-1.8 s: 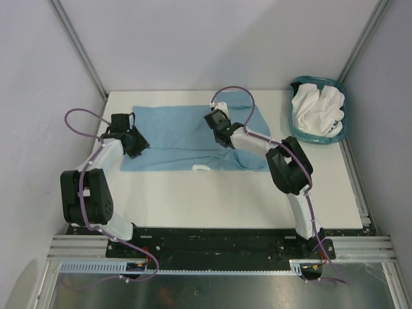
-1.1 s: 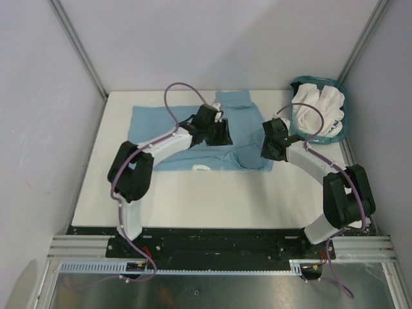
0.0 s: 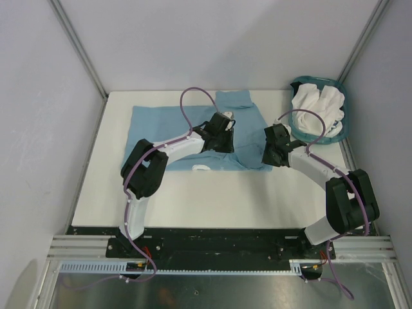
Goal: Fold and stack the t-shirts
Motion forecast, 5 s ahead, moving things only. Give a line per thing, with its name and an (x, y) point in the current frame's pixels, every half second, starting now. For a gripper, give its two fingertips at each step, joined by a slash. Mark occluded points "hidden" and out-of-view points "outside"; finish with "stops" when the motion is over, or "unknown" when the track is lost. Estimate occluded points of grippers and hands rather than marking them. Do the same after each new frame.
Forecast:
robot's left gripper: (230, 151)/(234, 151) (231, 150)/(231, 150) (231, 150)/(231, 150) (230, 151)/(231, 151) (229, 151)/(233, 151) (229, 152)/(235, 154) (231, 153)/(235, 154) (231, 152)/(231, 152) (226, 146)/(226, 146) (225, 127)/(225, 127) (214, 127)/(221, 126)
robot's right gripper: (265, 161)/(269, 162) (263, 162)/(267, 163) (260, 166)/(265, 167) (261, 166)/(261, 166) (261, 166)/(261, 166) (261, 166)/(261, 166) (261, 166)/(261, 166) (261, 166)/(261, 166) (261, 151)/(261, 151) (253, 133)/(253, 133) (247, 120)/(255, 123)

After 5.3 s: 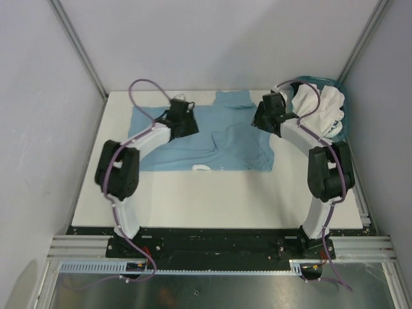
robot's left gripper: (188, 132)/(198, 129) (145, 162)/(150, 157) (135, 174)/(140, 167) (133, 175)/(137, 169) (129, 176)/(134, 169) (124, 177)/(129, 170) (122, 172)/(127, 165) (123, 174)/(128, 167) (125, 170)/(125, 170) (126, 170)/(126, 170) (121, 173)/(121, 173)
robot's right gripper: (254, 124)/(262, 127) (269, 163)/(274, 165) (265, 166)/(270, 167) (272, 166)/(272, 166) (271, 167)/(275, 168) (270, 169)/(275, 171) (269, 169)/(274, 171) (270, 169)/(274, 170) (270, 169)/(274, 170) (272, 168)/(272, 168) (276, 174)/(276, 174)

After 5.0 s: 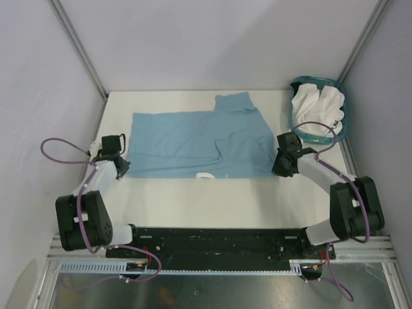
light blue t-shirt: (202, 141) (203, 159) stops
robot's left gripper: (121, 172)/(121, 172) (119, 197)/(119, 197) (106, 187)/(118, 172) (121, 130)/(130, 124) (129, 134)/(136, 130) (130, 133)/(136, 130) (132, 132)/(132, 132) (132, 132)/(132, 132) (133, 131)/(133, 131) stops
robot's right gripper: (276, 174)/(276, 174) (278, 192)/(278, 192) (266, 172)/(282, 179) (242, 118)/(257, 122) (241, 113)/(254, 116) (240, 113)/(254, 115) (240, 118)/(253, 120) (247, 112)/(258, 114) (242, 109)/(250, 110) (244, 112)/(244, 112) (248, 109)/(248, 109)

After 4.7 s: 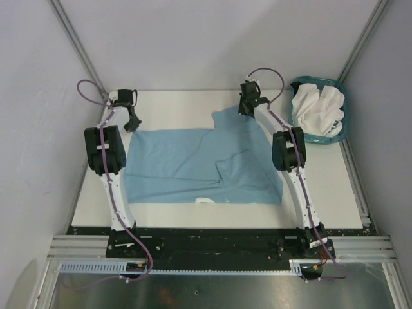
light blue t-shirt: (204, 161) (206, 157) (206, 156) (205, 161) (204, 167) (204, 169) stops
robot's left gripper: (134, 130)/(134, 130) (135, 128)/(135, 128) (134, 122)/(134, 122) (129, 133)/(129, 133) (127, 149)/(127, 149) (124, 151)/(124, 151) (126, 159)/(126, 159) (124, 159)/(124, 159) (124, 160)/(124, 160) (118, 161)/(125, 156) (132, 156)/(139, 151)
robot's right gripper: (244, 112)/(244, 112) (249, 102)/(249, 102) (255, 100)/(255, 100) (257, 121)/(257, 121) (257, 147)/(257, 147) (262, 144)/(262, 144) (262, 159)/(262, 159) (264, 156)/(264, 156) (263, 165)/(263, 165) (262, 167)/(262, 167) (259, 171)/(263, 171)

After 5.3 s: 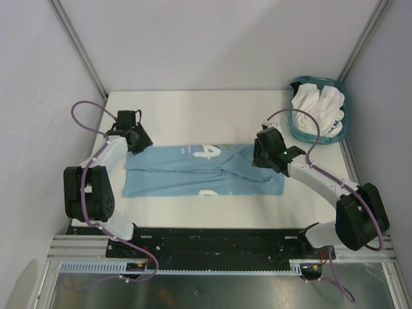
robot's left gripper: (144, 149)/(151, 145) (151, 149)/(158, 144) (152, 148)/(159, 144) (152, 148)/(159, 144) (153, 149)/(160, 145) (154, 148)/(161, 145) (178, 155)/(187, 152) (218, 165)/(227, 167) (225, 173)/(233, 176) (226, 175)/(230, 176) (224, 179)/(226, 179)
robot's right gripper: (254, 162)/(262, 162) (235, 157)/(244, 156) (237, 155)/(239, 155) (235, 164)/(235, 164) (230, 180)/(230, 180) (227, 177)/(227, 177) (228, 174)/(238, 174) (253, 160)/(262, 161) (252, 165)/(260, 166) (254, 170)/(255, 170) (256, 184)/(258, 185)

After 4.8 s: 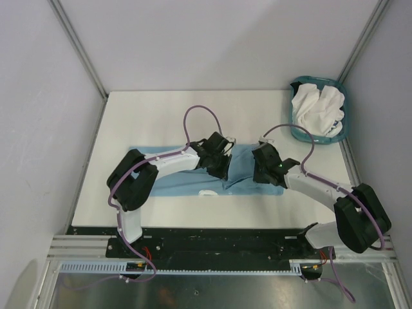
light blue t-shirt: (204, 170) (204, 170) (204, 170) (204, 170) (203, 170) (202, 170) (202, 169) (196, 156) (199, 149) (203, 147) (207, 145)
robot's left gripper: (225, 178)/(227, 179) (224, 179)/(226, 179) (223, 178)/(225, 179) (222, 177)/(224, 178) (210, 157)/(215, 158) (207, 156)/(212, 157) (191, 156)/(195, 155) (178, 162)/(183, 161) (181, 179)/(187, 178) (184, 185)/(190, 185) (181, 188)/(188, 187)
robot's right gripper: (256, 178)/(256, 178) (257, 182)/(265, 183) (255, 182)/(261, 183) (259, 194)/(264, 195) (266, 186)/(276, 192) (261, 191)/(270, 199) (267, 185)/(267, 185) (254, 138)/(254, 138) (253, 117)/(261, 119) (264, 117)/(267, 118) (269, 108)/(270, 108)

